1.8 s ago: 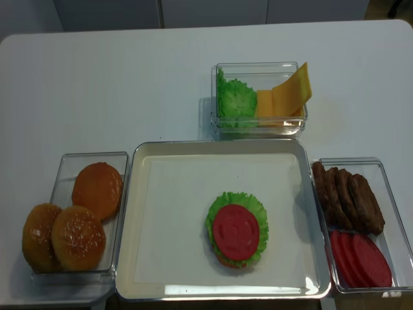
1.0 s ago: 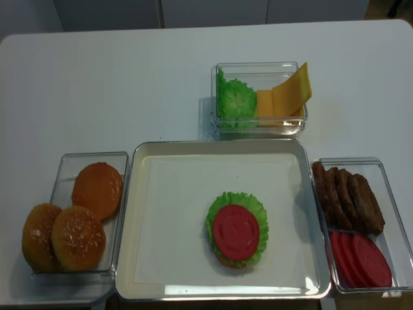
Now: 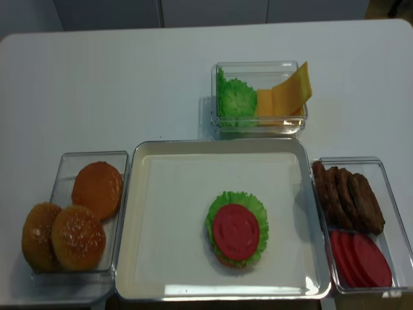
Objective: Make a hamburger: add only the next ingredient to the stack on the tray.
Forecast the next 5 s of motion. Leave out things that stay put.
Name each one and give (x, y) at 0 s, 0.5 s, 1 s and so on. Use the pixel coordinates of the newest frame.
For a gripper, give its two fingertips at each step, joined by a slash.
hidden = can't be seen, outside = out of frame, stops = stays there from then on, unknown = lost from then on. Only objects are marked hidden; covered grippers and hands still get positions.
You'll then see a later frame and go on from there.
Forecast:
brown meat patty: (322, 192) (322, 192) (322, 192) (322, 192) (322, 192) (322, 193) (323, 193) (324, 192) (318, 190) (305, 187) (292, 184)
black robot gripper: outside outside outside (338, 159)/(361, 153) (325, 174)/(345, 170) (315, 186)/(332, 184) (317, 186)/(329, 184) (318, 185)/(327, 183) (312, 184)/(321, 181) (299, 182)/(308, 179) (287, 181)/(296, 177)

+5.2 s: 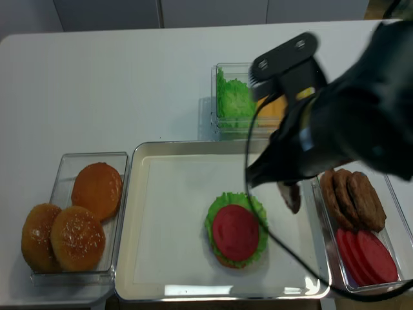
brown meat patty: (288, 183) (249, 207) (249, 211) (247, 217) (245, 222) (239, 230) stops
black robot gripper: (283, 181)/(292, 176) (242, 209)/(250, 201) (242, 213)/(250, 205) (240, 220)/(248, 212) (236, 227)/(247, 216) (224, 249)/(247, 226) (257, 204)/(283, 184) (346, 188)/(371, 179) outside outside outside

